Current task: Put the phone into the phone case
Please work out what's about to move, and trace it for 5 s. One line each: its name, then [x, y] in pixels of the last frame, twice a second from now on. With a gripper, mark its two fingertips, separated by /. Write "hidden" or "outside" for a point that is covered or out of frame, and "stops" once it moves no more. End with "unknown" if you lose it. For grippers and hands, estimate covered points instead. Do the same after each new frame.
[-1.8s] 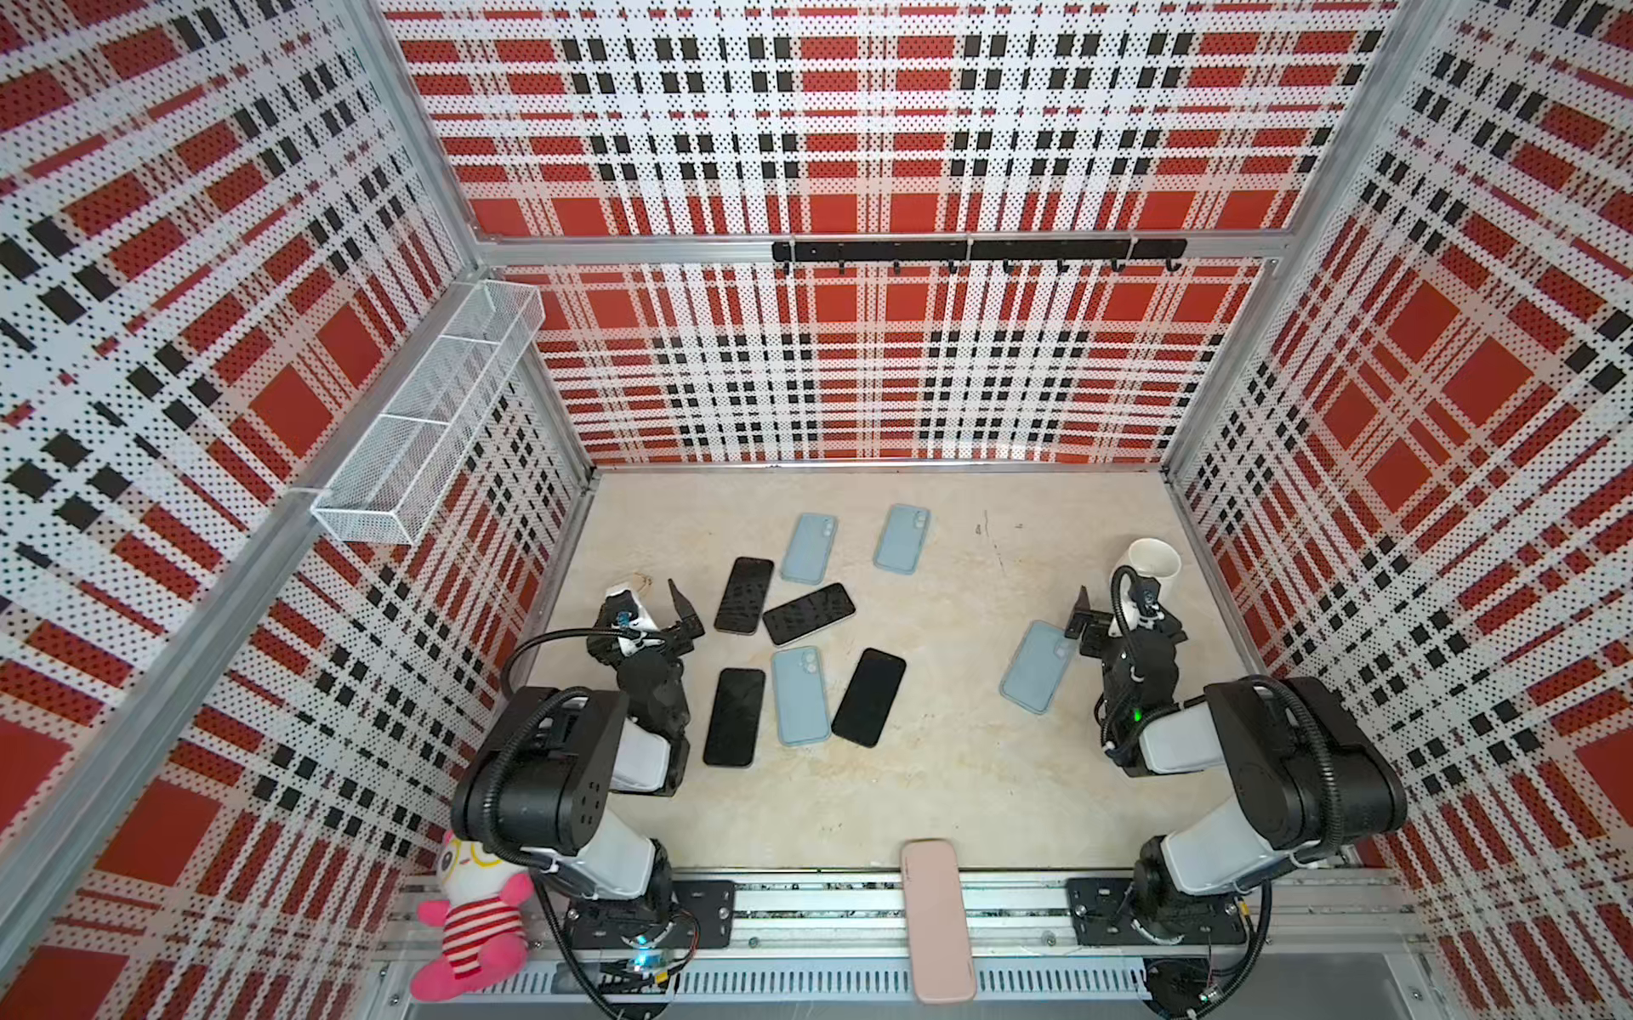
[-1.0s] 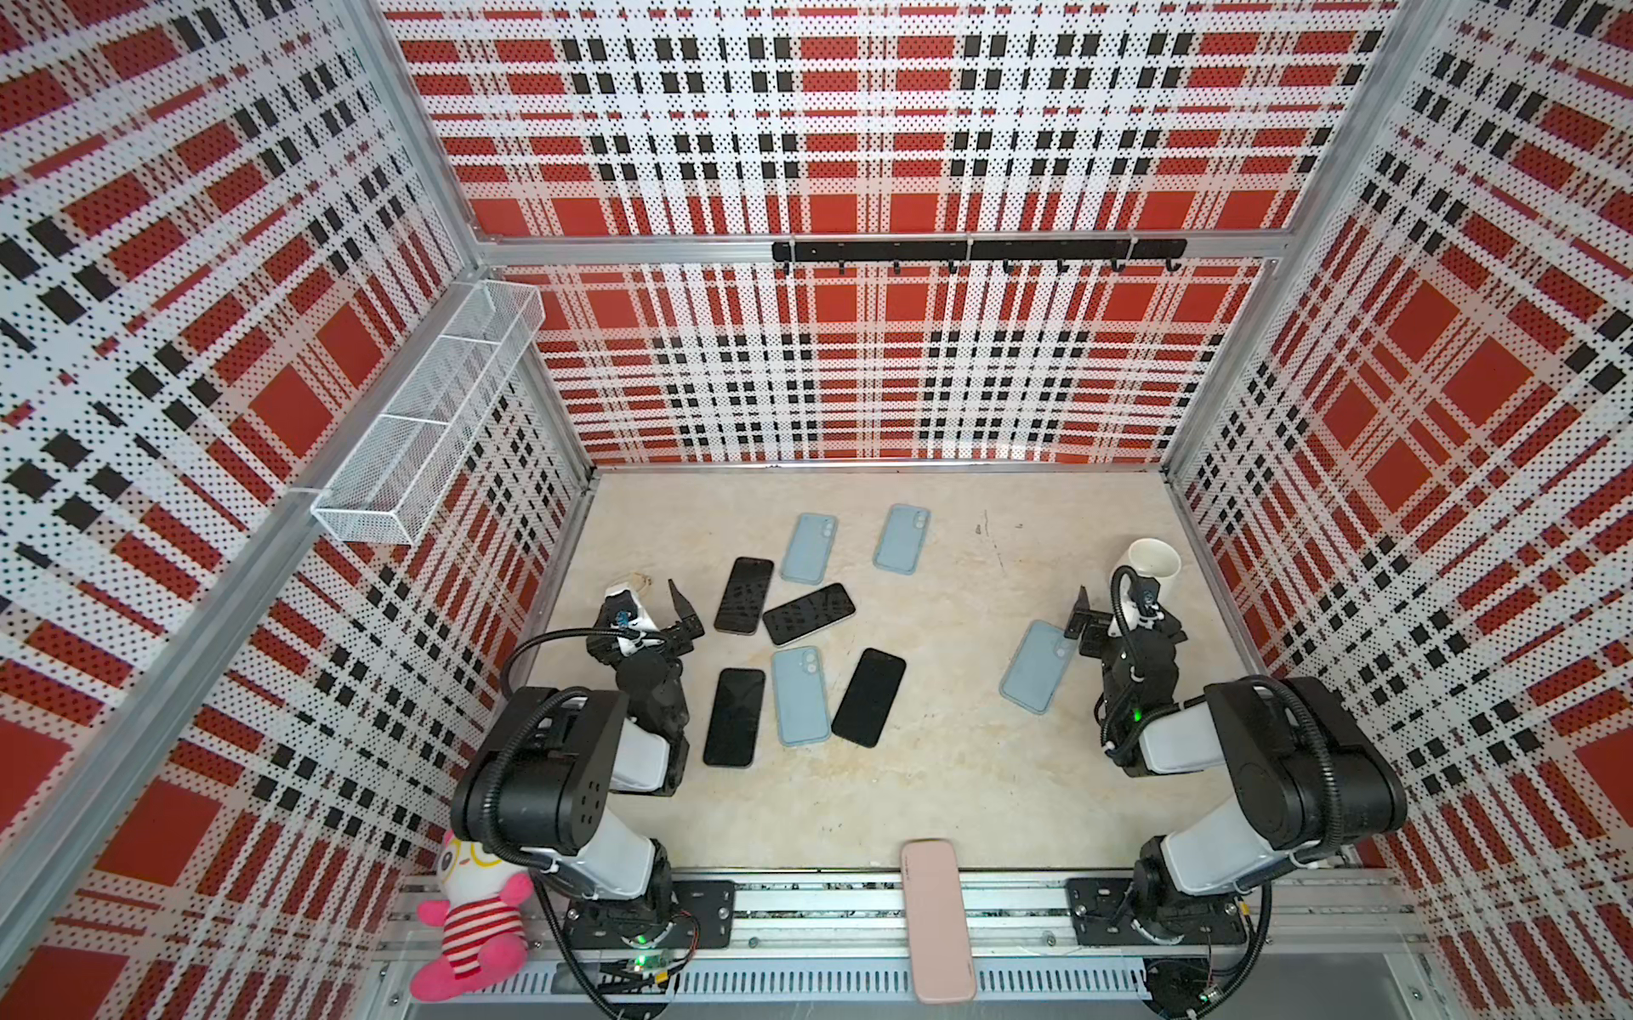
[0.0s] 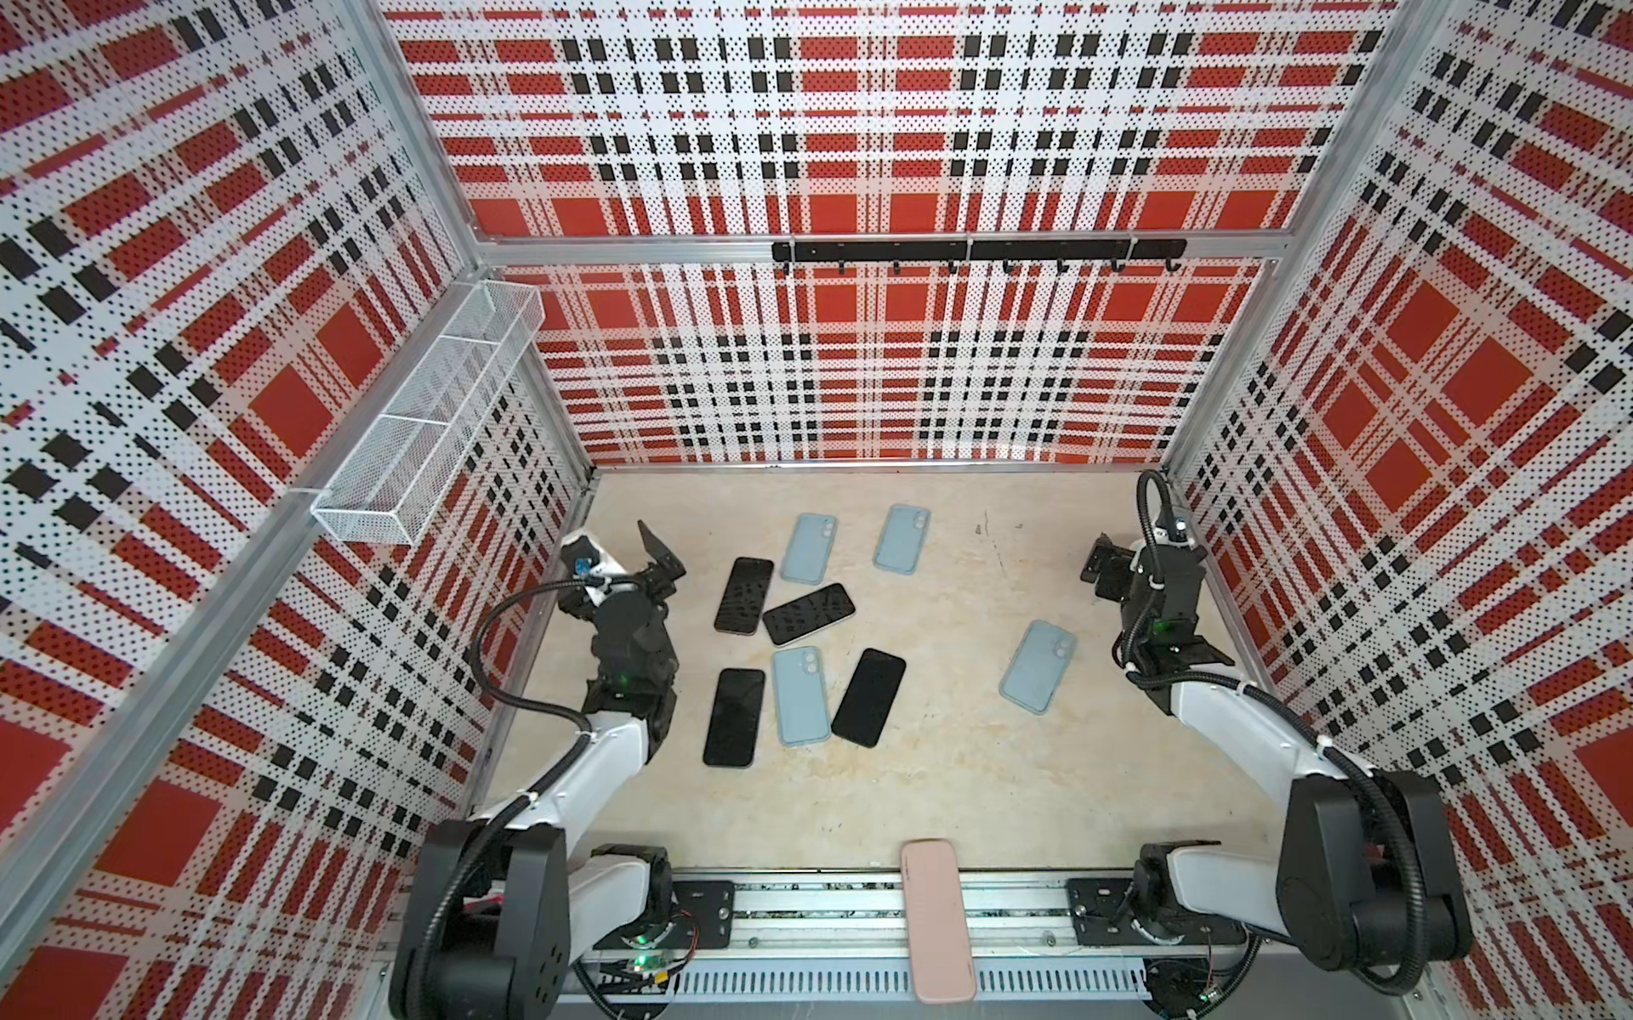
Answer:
light blue phone case: [1038, 666] [1038, 666] [1036, 668] [1023, 668] [1024, 667] [1026, 666] [1028, 635] [935, 631] [913, 630] stops
robot's left gripper: [578, 562]/[641, 527] [653, 528]/[719, 513] [669, 554]/[734, 547] [682, 555]/[749, 555] [676, 559]/[743, 560] [678, 559]/[745, 561] [677, 559]/[743, 561] [672, 564]/[737, 564] [672, 563]/[737, 565] [674, 564]/[739, 565] [684, 571]/[748, 575]
robot's right gripper: [1104, 539]/[1170, 558] [1043, 622]/[1082, 628] [1020, 652]/[1035, 654] [1009, 649]/[1026, 652] [999, 644]/[1020, 647] [1002, 648]/[1011, 649] [995, 623]/[997, 623] [926, 653]/[927, 651] [916, 654]/[916, 653] [917, 651]/[913, 630] [912, 621]/[931, 566]

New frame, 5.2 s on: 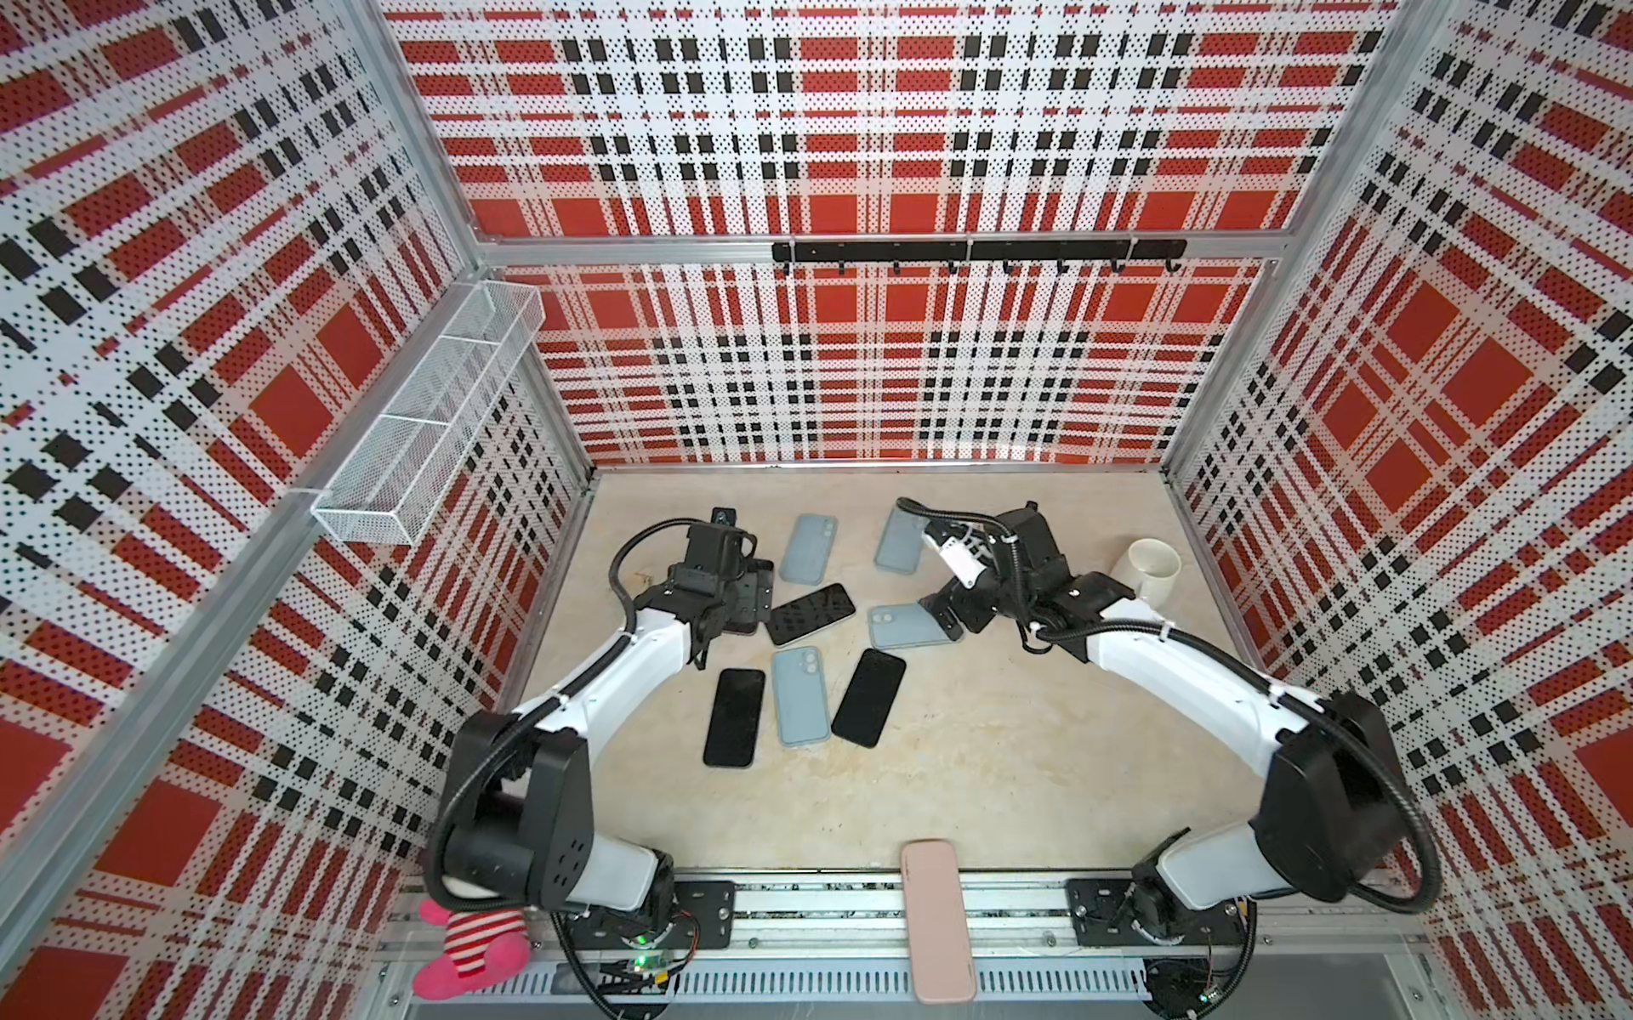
robot's left gripper: [697, 582]/[759, 587] [716, 571]/[771, 578] [719, 579]/[772, 591] [723, 584]/[772, 595] [730, 583]/[769, 591] [723, 574]/[765, 581] [708, 595]/[761, 604] [714, 589]/[767, 599] [725, 592]/[764, 599] [715, 580]/[758, 579] [771, 606]/[806, 590]
robot's right gripper: [925, 601]/[970, 556] [969, 635]/[1027, 618] [973, 652]/[1030, 636] [1075, 552]/[1139, 562] [1053, 580]/[1112, 587] [1005, 606]/[1059, 605] [994, 619]/[1047, 618] [997, 626]/[1051, 625] [997, 629]/[1051, 628] [980, 626]/[1032, 625] [880, 642]/[920, 626]

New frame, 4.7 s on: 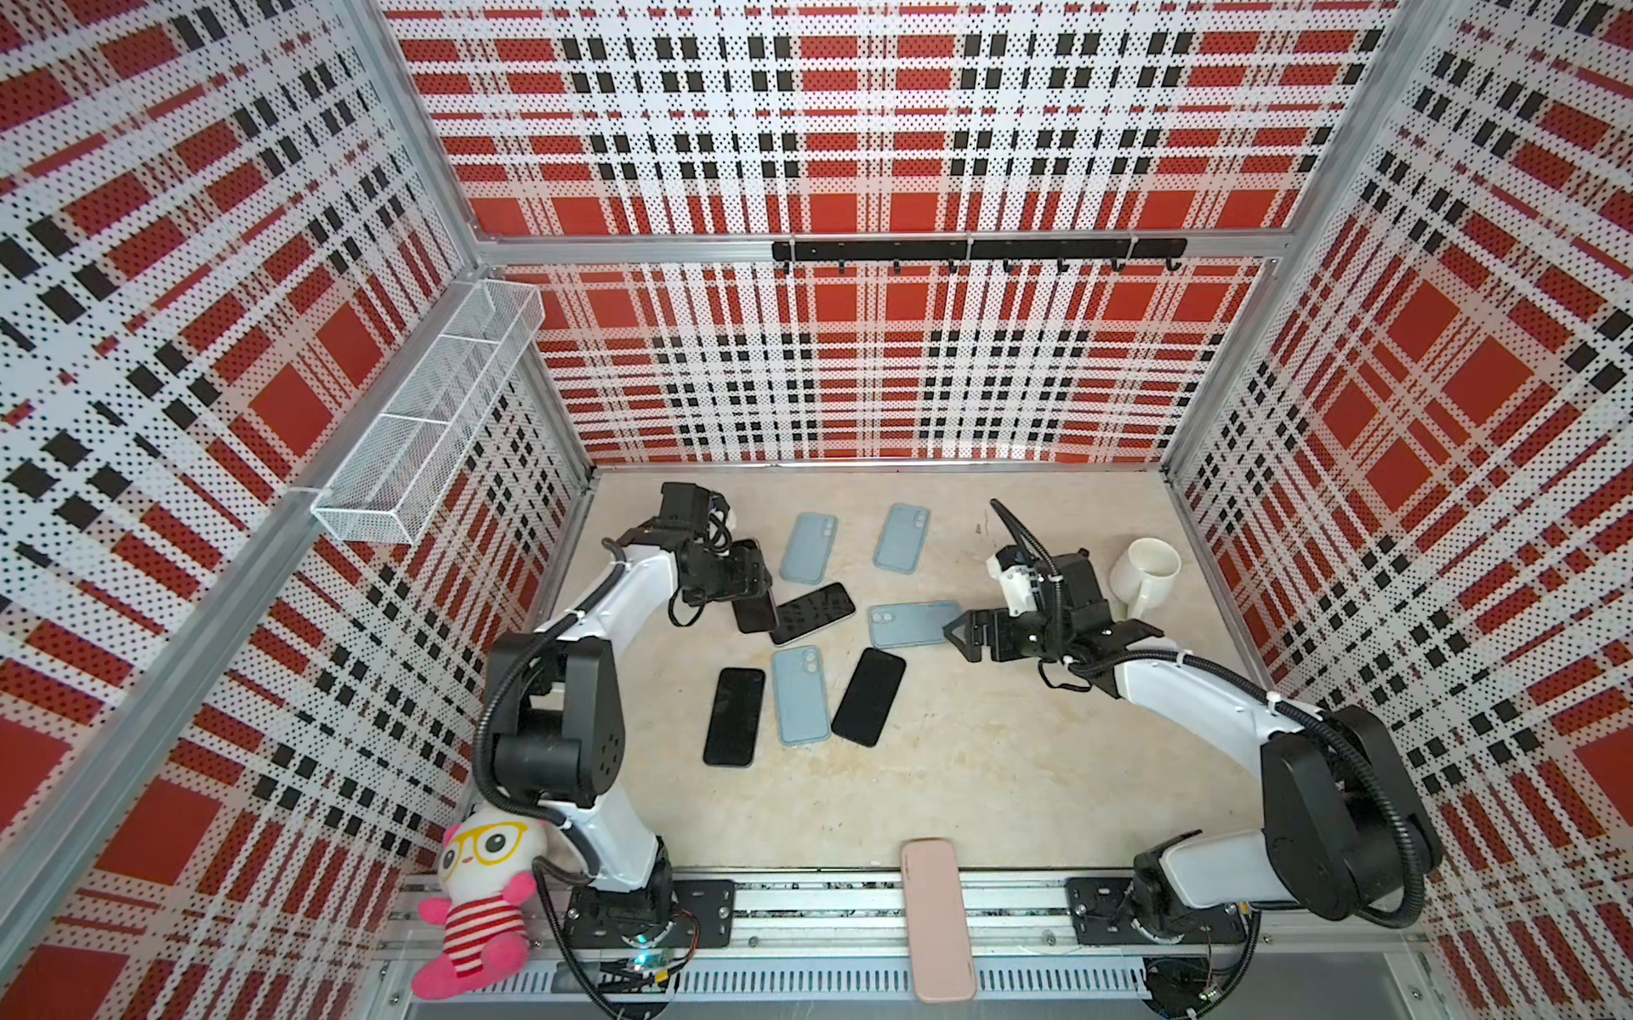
phone with purple back: [750, 589] [777, 600] [786, 603] [782, 600] [778, 599] [776, 598] [783, 598] [795, 597] stops
robot's left gripper: [731, 590]/[772, 582] [790, 607]/[817, 589] [758, 570]/[808, 547] [715, 595]/[768, 569] [681, 613]/[728, 579] [683, 601]/[730, 570] [684, 600]/[732, 571] [709, 602]/[751, 572] [764, 616]/[790, 580] [793, 608]/[808, 587] [803, 597]/[805, 593]
robot's right gripper: [945, 632]/[993, 626] [863, 647]/[901, 629] [864, 642]/[906, 620] [853, 620]/[893, 595] [780, 601]/[821, 568] [770, 624]/[810, 589] [776, 618]/[806, 592] [795, 620]/[828, 596] [811, 628]/[845, 605] [804, 627]/[836, 605] [807, 628]/[846, 596]

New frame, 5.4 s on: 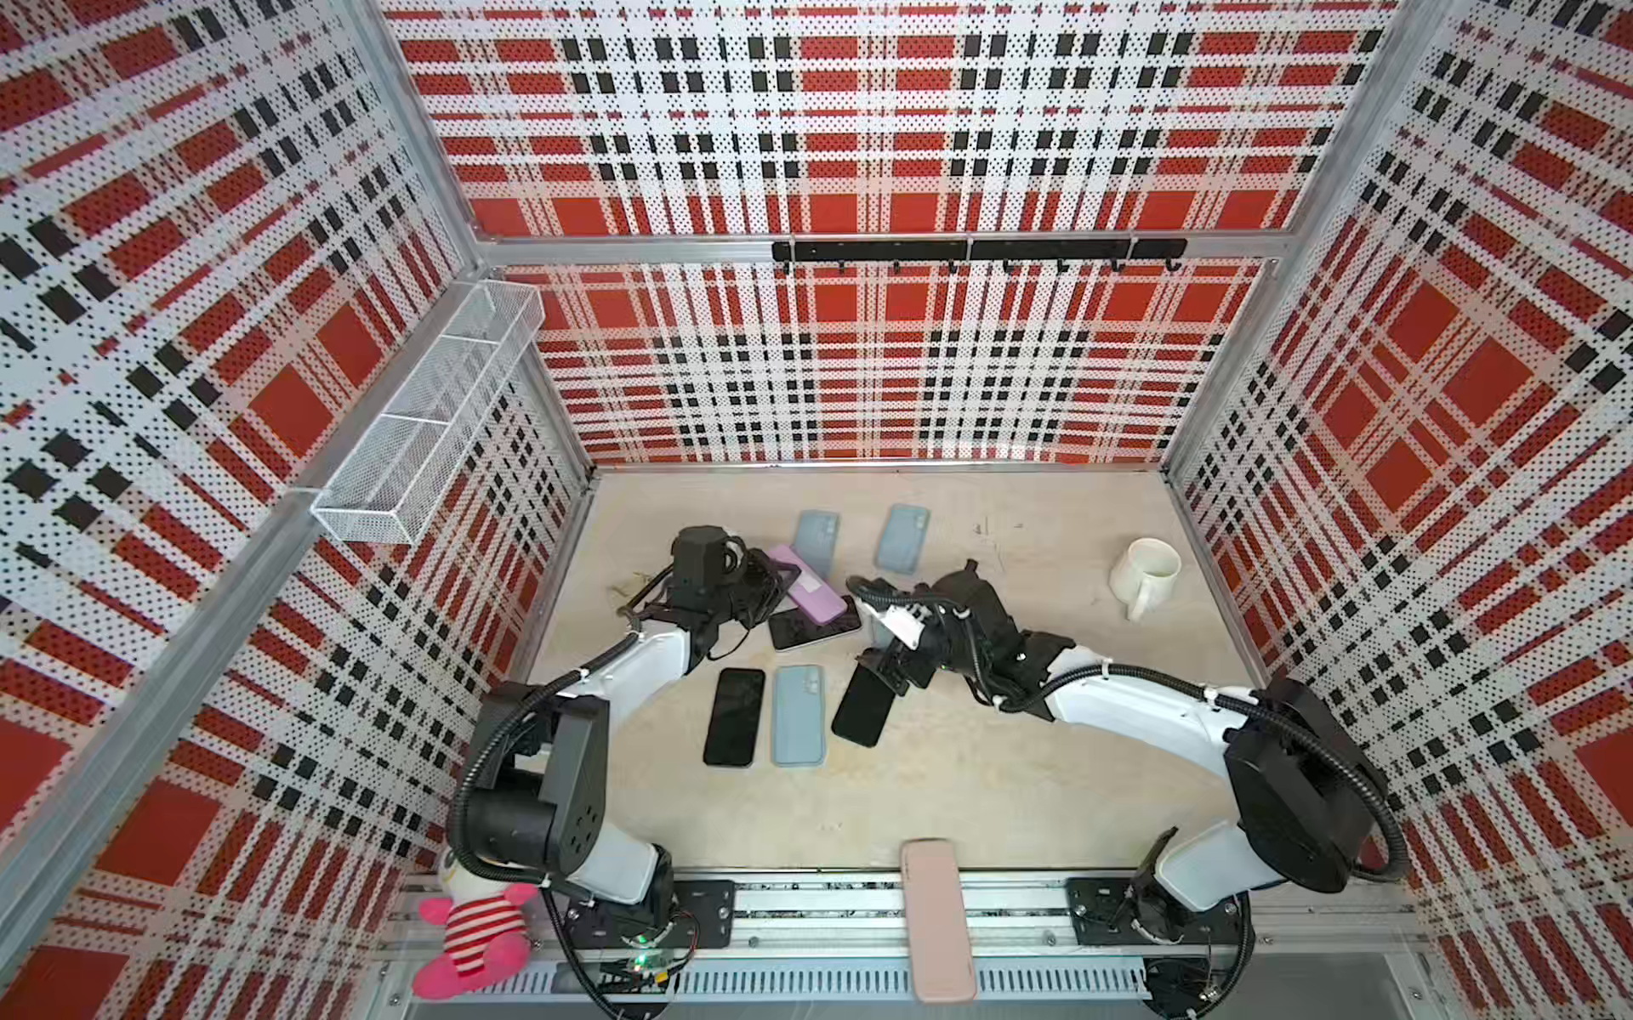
phone with purple back: [806, 586] [811, 596] [815, 602] [817, 599] [828, 588] [899, 544] [1008, 569] [1029, 591] [1017, 605] [1006, 609] [993, 623]
robot's left gripper: [797, 576]/[800, 571] [810, 596]/[812, 591] [811, 597]/[813, 591] [811, 596]/[813, 591] [809, 611]/[831, 564] [779, 568]/[815, 540] [844, 580]/[873, 572] [871, 603]/[891, 600] [864, 619]/[886, 618] [870, 628]/[878, 627] [887, 633]/[895, 634]
robot's right gripper: [858, 659]/[889, 606] [835, 658]/[854, 614] [834, 639]/[849, 609] [832, 631]/[839, 617] [835, 626]/[837, 622] [905, 569]/[909, 566] [1044, 565]/[1048, 564] [1043, 606]/[1047, 607] [1041, 609]/[1045, 609] [1033, 611]/[1036, 612] [1018, 624]/[1021, 626]

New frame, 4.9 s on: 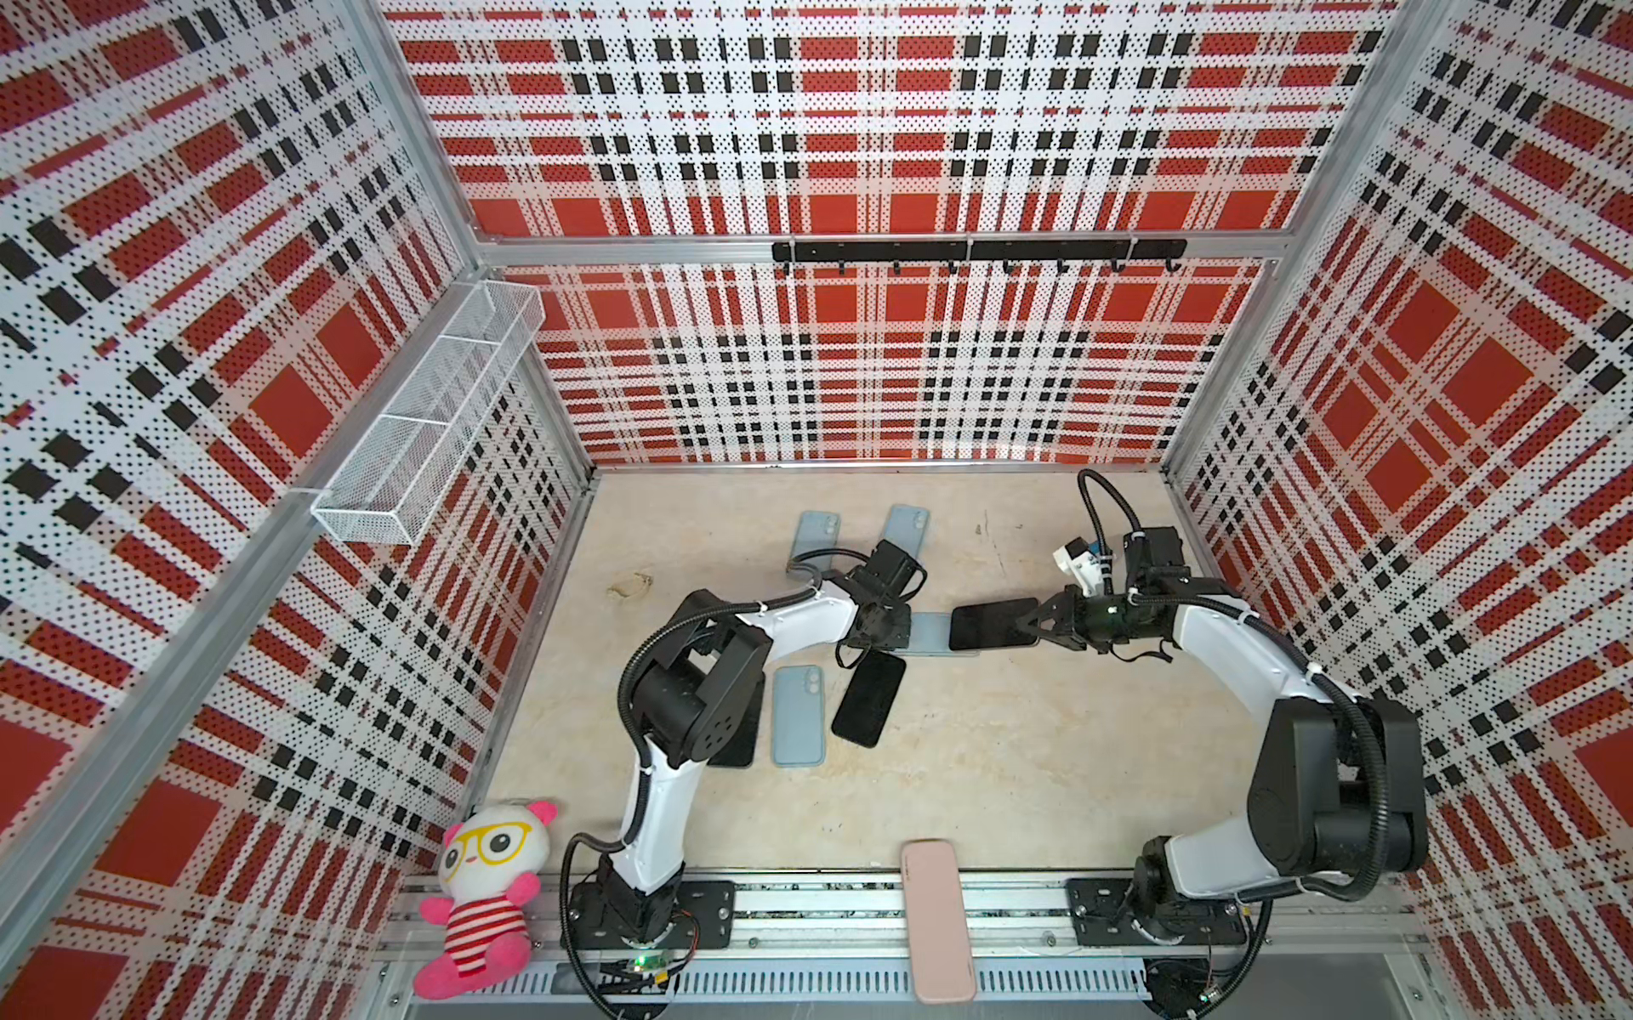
phone with purple back: [995, 622] [988, 627] [985, 625] [979, 625] [964, 622] [957, 619] [953, 618] [950, 619] [947, 622] [953, 631] [959, 640]
robot's left gripper: [885, 634]/[892, 634] [894, 632]/[902, 633] [896, 627]/[907, 629] [898, 623]/[923, 625] [897, 621]/[924, 621] [887, 619]/[921, 616] [883, 618]/[920, 613] [880, 616]/[917, 611] [878, 616]/[915, 611] [884, 624]/[918, 620] [891, 633]/[923, 631]
robot's right gripper: [1022, 624]/[1024, 626] [1015, 627]/[1017, 628] [1011, 623]/[1013, 626] [1005, 624]/[1007, 626] [990, 623]/[992, 626] [976, 623]/[978, 625] [972, 624]/[973, 627] [969, 627]/[970, 629] [967, 631]/[969, 634] [976, 640]/[977, 643] [984, 651]/[985, 653]

